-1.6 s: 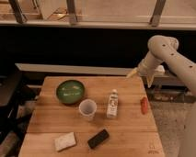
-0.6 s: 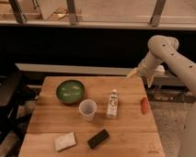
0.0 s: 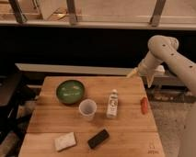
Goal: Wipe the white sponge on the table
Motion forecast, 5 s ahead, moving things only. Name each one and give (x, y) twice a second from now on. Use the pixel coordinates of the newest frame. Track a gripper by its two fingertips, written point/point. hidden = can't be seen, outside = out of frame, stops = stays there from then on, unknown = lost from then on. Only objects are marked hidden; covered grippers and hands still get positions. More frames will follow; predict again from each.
robot's right gripper: (128, 81)/(147, 87) (128, 81)/(147, 87) (128, 81)/(147, 87) (120, 82)/(140, 85) (101, 92)/(119, 87) (86, 105)/(104, 95) (82, 107)/(99, 95) (67, 111)/(80, 95) (56, 125)/(66, 104) (52, 129)/(61, 108) (49, 135)/(57, 113)

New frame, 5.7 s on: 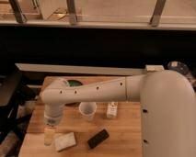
white sponge: (65, 142) (65, 142) (65, 142) (65, 142) (65, 142) (65, 142) (65, 142) (65, 142) (64, 139) (64, 133) (60, 135)
robot's right gripper: (47, 145)/(52, 122) (47, 145)/(52, 122) (50, 147)/(53, 124) (49, 153)/(52, 129) outside/(55, 134) outside/(61, 135) (57, 155)/(59, 140) (57, 143)/(58, 141) (56, 139)/(56, 138) (58, 131)/(59, 130) (53, 130)/(54, 129)

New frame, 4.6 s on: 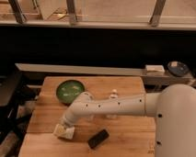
white sponge: (64, 132) (59, 136) (60, 143) (68, 143) (67, 138) (56, 135) (47, 142) (58, 142) (65, 141) (57, 135) (46, 138)
robot's right gripper: (58, 130)/(58, 129) (51, 132)/(51, 131) (52, 141)/(53, 140) (63, 141)/(64, 140) (62, 134)/(63, 133) (50, 131)/(51, 130) (40, 139)/(41, 138) (53, 144)/(54, 142) (61, 136)/(61, 135) (54, 128)/(55, 127) (38, 135)/(39, 134)

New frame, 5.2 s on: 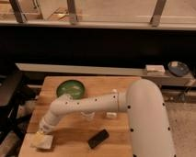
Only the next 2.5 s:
white sponge: (42, 142) (58, 150) (67, 143) (66, 133) (52, 127) (41, 128)
robot's right gripper: (36, 138)/(36, 137) (52, 145)/(53, 144) (62, 139)/(63, 138) (62, 128)/(63, 127) (46, 124)/(46, 123) (34, 128)/(35, 127)

